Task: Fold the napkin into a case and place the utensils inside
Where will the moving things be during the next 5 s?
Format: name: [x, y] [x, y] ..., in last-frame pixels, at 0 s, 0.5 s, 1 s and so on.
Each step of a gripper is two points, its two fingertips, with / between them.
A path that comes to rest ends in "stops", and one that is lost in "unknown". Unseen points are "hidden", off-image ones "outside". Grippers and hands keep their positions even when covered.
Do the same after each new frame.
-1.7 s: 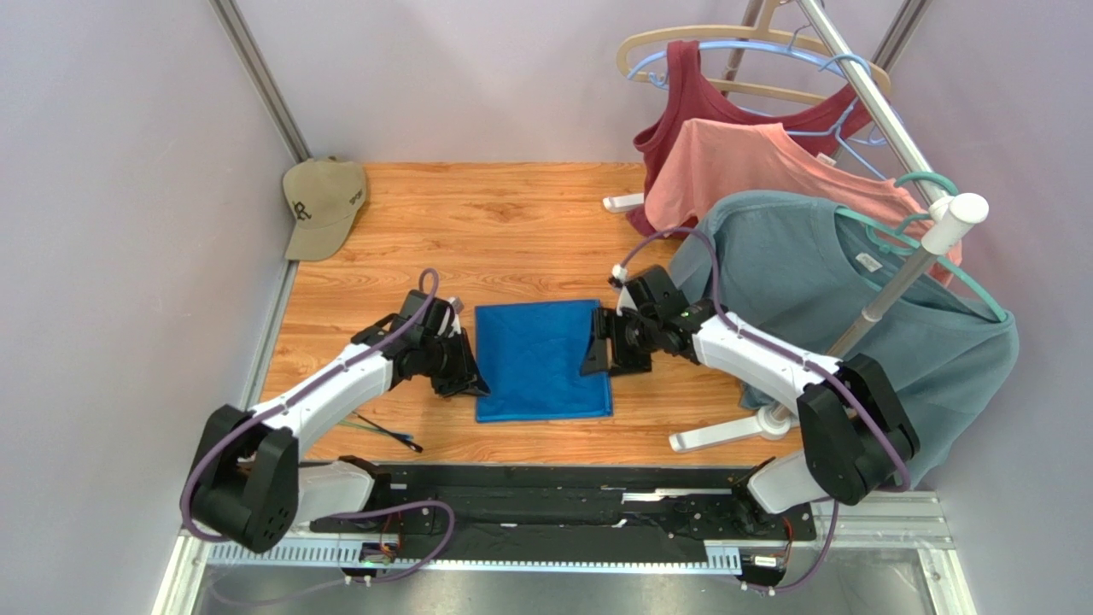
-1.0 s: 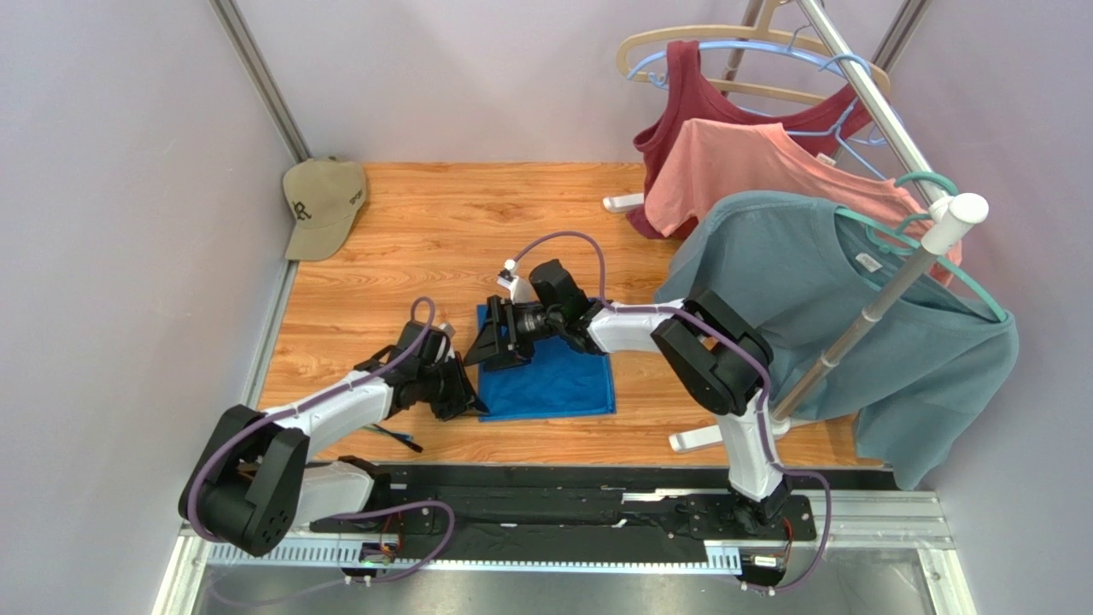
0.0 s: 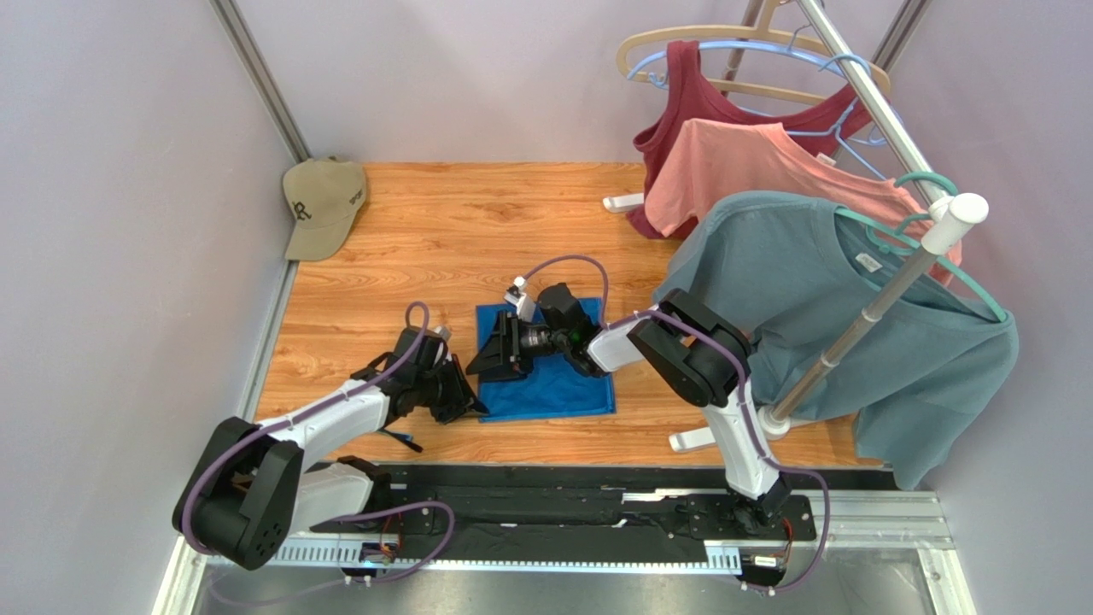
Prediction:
robot's left gripper: [486, 411]/[486, 411] [487, 412]/[487, 412] [487, 411]/[487, 411] [487, 411]/[487, 411] [487, 410]/[487, 410] [481, 313]/[481, 313] [486, 308]/[486, 308] [483, 317]/[483, 317] [486, 317]/[486, 317] [488, 318]/[488, 318] [485, 311]/[498, 306]
robot's right gripper: [467, 368]/[478, 375] [469, 373]/[480, 379] [466, 362]/[477, 368] [453, 344]/[464, 351] [445, 297]/[456, 304] [493, 237]/[510, 248] [498, 270]/[512, 283] [503, 280]/[517, 293] [534, 274]/[546, 287] [563, 266]/[577, 279] [562, 280]/[590, 286]

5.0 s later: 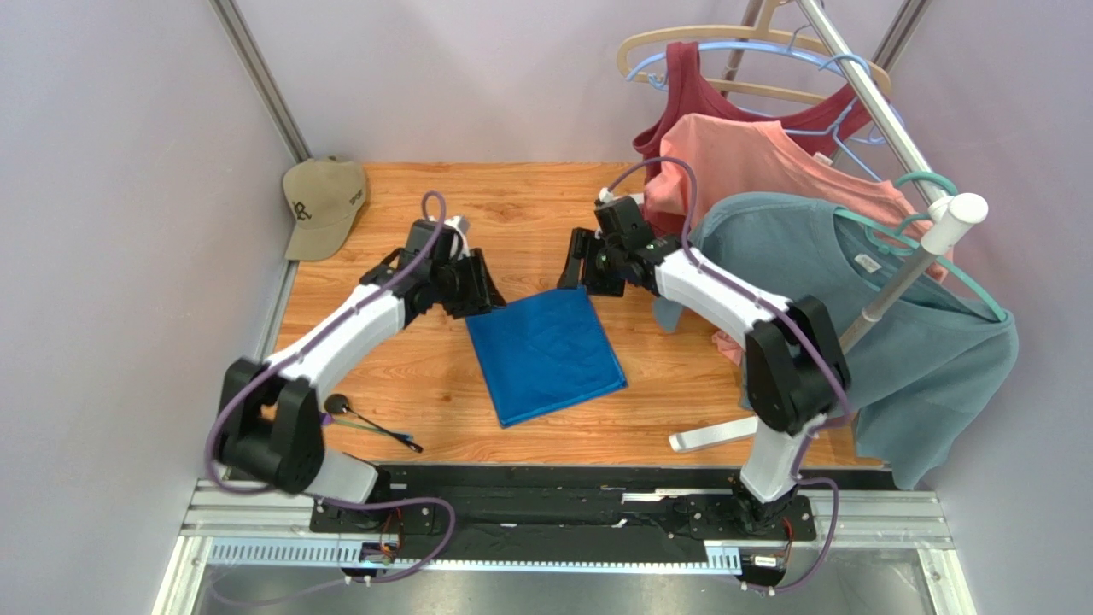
robot's left gripper: [491, 310]/[505, 305] [554, 384]/[561, 385] [557, 390]/[564, 392] [557, 390]/[563, 391] [566, 368]/[583, 373] [587, 359]/[600, 365] [551, 344]/[551, 344] [512, 335]/[512, 335] [499, 332]/[499, 332] [495, 327]/[495, 327] [485, 325]/[485, 325]
robot's right gripper: [564, 285]/[590, 290] [630, 377]/[645, 377] [619, 374]/[628, 375] [619, 376]/[624, 376] [608, 366]/[608, 366] [595, 348]/[595, 348] [599, 338]/[611, 342] [591, 360]/[591, 360] [590, 363]/[590, 363] [560, 355]/[560, 355] [523, 370]/[523, 370]

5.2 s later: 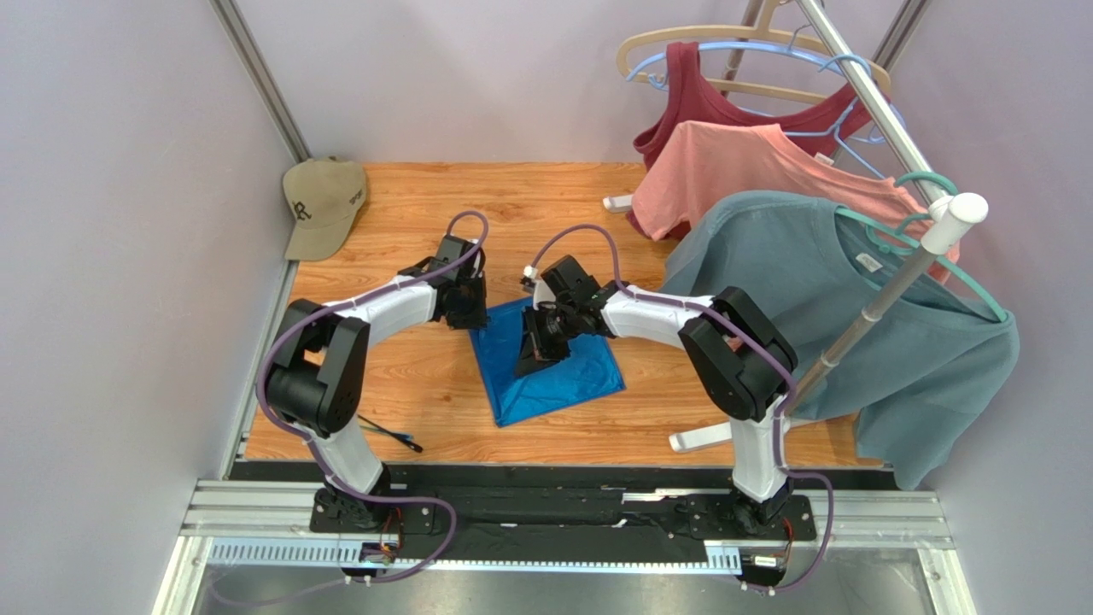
robot's left gripper: [484, 325]/[484, 325] [479, 323]/[479, 323] [480, 323]/[480, 323] [480, 326]/[480, 326] [473, 326]/[473, 326] [468, 325]/[468, 325] [465, 325]/[465, 325] [436, 313]/[462, 306] [479, 314]/[479, 314] [469, 321]/[469, 321] [492, 295]/[494, 294]
robot's right gripper: [516, 374]/[516, 374] [502, 382]/[502, 382] [491, 396]/[491, 396] [498, 418]/[498, 418] [496, 417]/[496, 417] [487, 419]/[488, 419] [487, 427]/[489, 427] [491, 391]/[496, 391] [523, 278]/[529, 280] [527, 284]/[533, 287] [525, 273]/[535, 279]

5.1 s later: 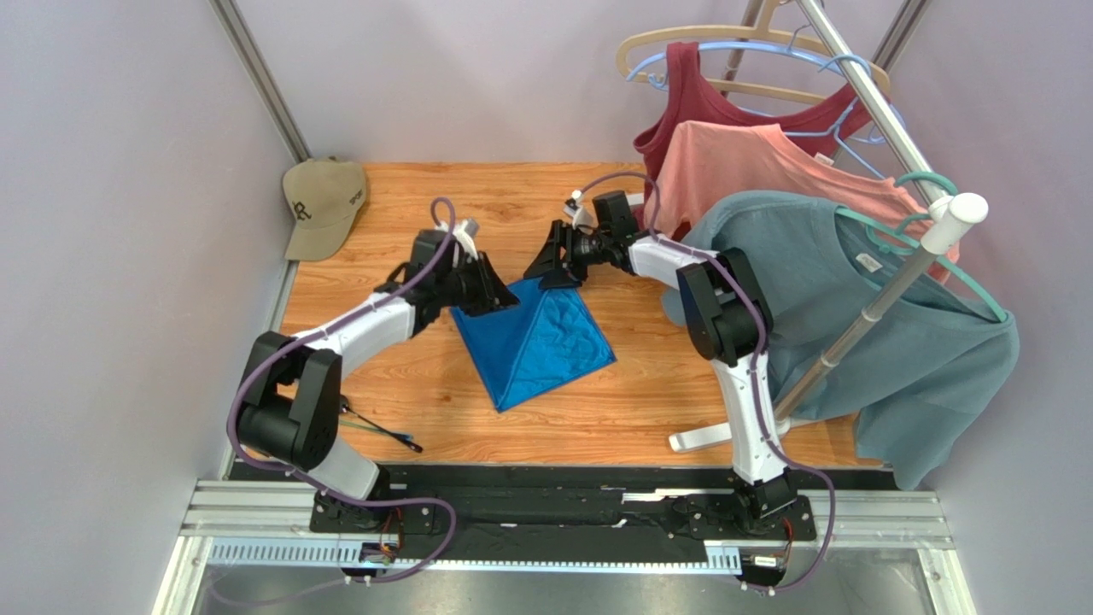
blue napkin: [531, 342] [531, 340] [530, 340] [531, 340] [530, 336] [536, 325] stops
pink t-shirt: [791, 232] [789, 234] [787, 232] [787, 232] [788, 232] [789, 229] [791, 227] [785, 229] [768, 247] stops
robot's left gripper: [516, 301]/[517, 301] [516, 366]/[516, 366] [504, 383]/[504, 383] [506, 382]/[506, 382] [505, 384]/[505, 384] [504, 383]/[506, 381] [517, 366]/[517, 366] [499, 363]/[516, 356] [449, 322]/[469, 308] [452, 316]/[472, 302] [452, 307]/[468, 295]
robot's right gripper: [527, 275]/[540, 284] [515, 319]/[527, 331] [506, 333]/[516, 343] [509, 324]/[519, 336] [516, 274]/[525, 284] [527, 245]/[536, 257] [529, 246]/[540, 257] [527, 303]/[549, 305] [529, 358]/[555, 339] [533, 368]/[558, 349] [519, 375]/[544, 354]

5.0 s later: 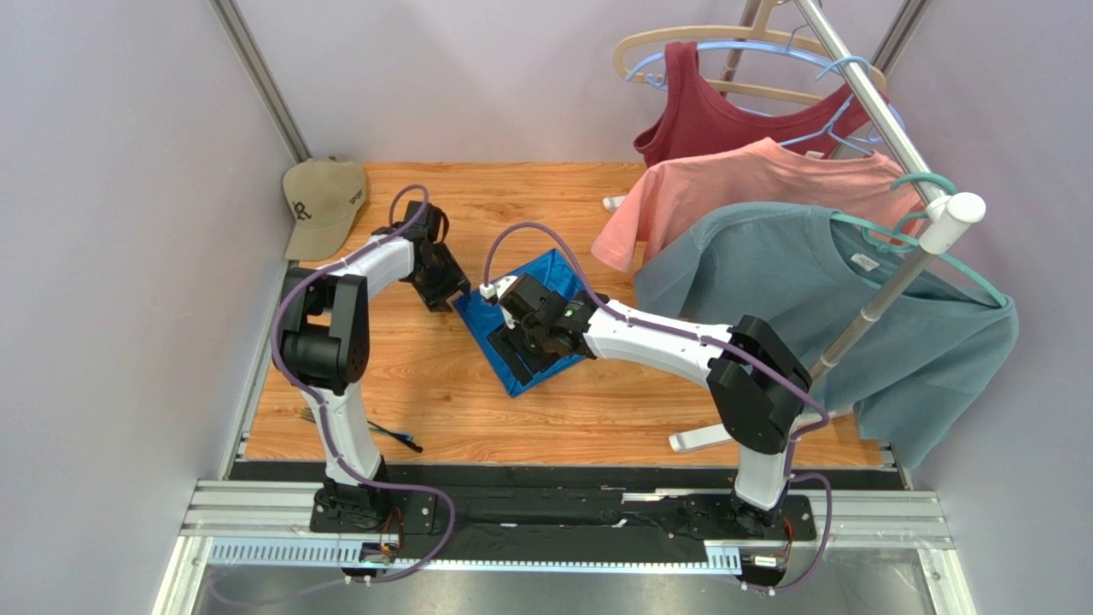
blue napkin: [533, 323] [531, 321] [533, 321] [533, 322] [517, 337] [419, 381] [444, 371] [490, 338] stops
pink t-shirt: [762, 246] [763, 246] [763, 246] [763, 246] [763, 246] [763, 246] [763, 246] [770, 243] [769, 243] [778, 237] [785, 230]
robot's left gripper: [452, 308]/[469, 296] [459, 301]/[460, 301] [460, 302]/[460, 302] [461, 301]/[461, 301] [443, 309]/[443, 309] [377, 306]/[377, 306] [469, 282]/[469, 282] [540, 277]/[547, 275] [528, 243]/[546, 241] [535, 271]/[547, 269] [538, 267]/[549, 265]
robot's right gripper: [519, 375]/[544, 354] [511, 384]/[535, 362] [492, 396]/[514, 373] [504, 390]/[513, 381] [485, 403]/[485, 403] [419, 429]/[419, 429] [486, 394]/[486, 394] [540, 392]/[546, 392] [573, 346]/[596, 343] [569, 287]/[574, 288] [562, 283]/[568, 284]

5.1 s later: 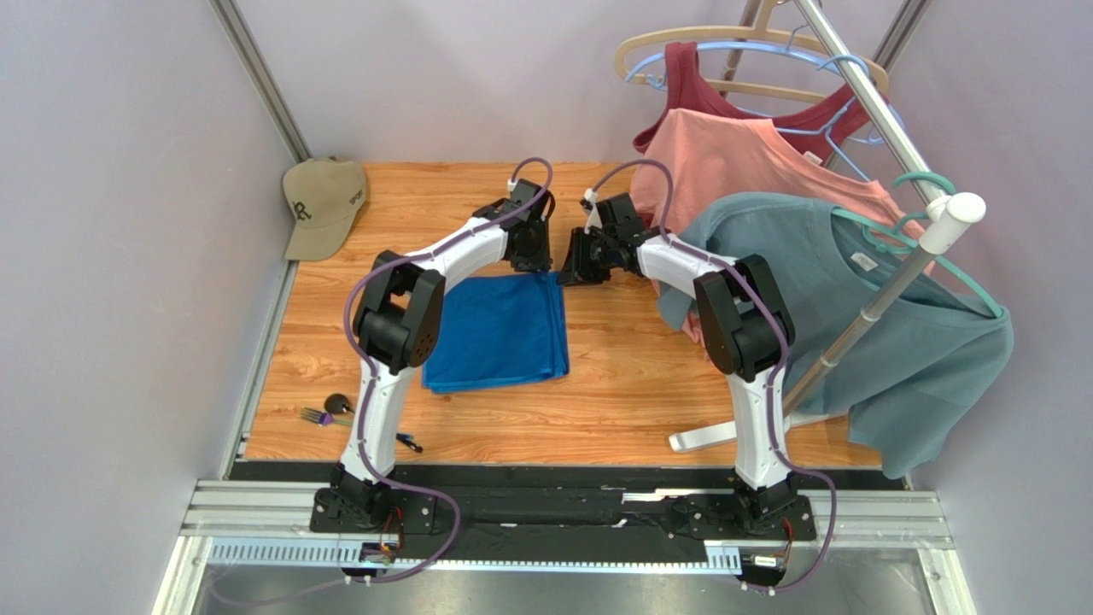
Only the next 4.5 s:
robot's left gripper: [538, 269]/[547, 268] [542, 271]/[546, 271] [549, 269]/[549, 269] [558, 264]/[558, 264] [565, 269]/[566, 268] [550, 275]/[564, 273] [557, 360]/[578, 365] [547, 363]/[564, 367] [560, 366]/[560, 366] [567, 368]/[573, 369]
robot's right gripper: [560, 281]/[566, 282] [557, 279]/[562, 280] [562, 279]/[562, 279] [565, 278]/[565, 278] [570, 277]/[571, 277] [583, 282]/[596, 285] [582, 342]/[587, 344] [572, 342]/[574, 342] [569, 351]/[570, 351] [572, 352]/[573, 352]

